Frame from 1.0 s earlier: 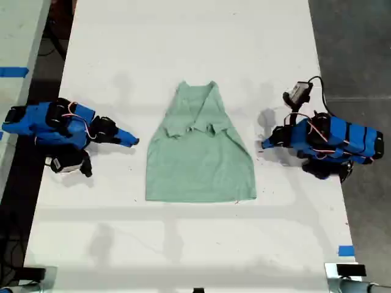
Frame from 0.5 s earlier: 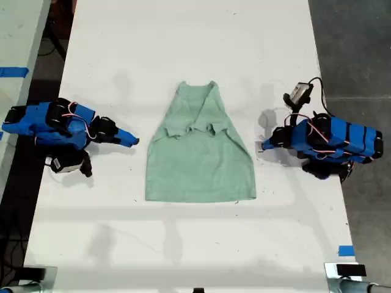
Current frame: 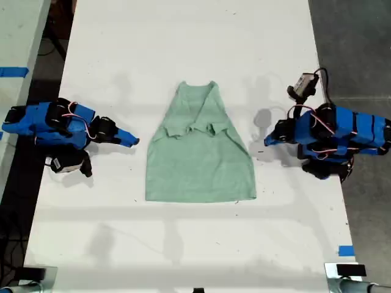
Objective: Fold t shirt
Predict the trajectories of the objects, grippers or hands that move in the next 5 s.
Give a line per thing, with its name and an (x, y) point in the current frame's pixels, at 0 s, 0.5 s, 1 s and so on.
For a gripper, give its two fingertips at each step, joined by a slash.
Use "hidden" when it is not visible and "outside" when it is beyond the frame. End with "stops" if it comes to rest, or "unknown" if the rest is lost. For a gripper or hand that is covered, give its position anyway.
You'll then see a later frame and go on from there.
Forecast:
robot's right gripper: (265, 143)/(266, 143) (252, 163)/(262, 163) (251, 167)/(254, 168) (251, 157)/(252, 157) (211, 163)/(212, 163) (209, 171)/(216, 169) (212, 161)/(224, 158) (255, 154)/(259, 155) (264, 154)/(264, 154) stops

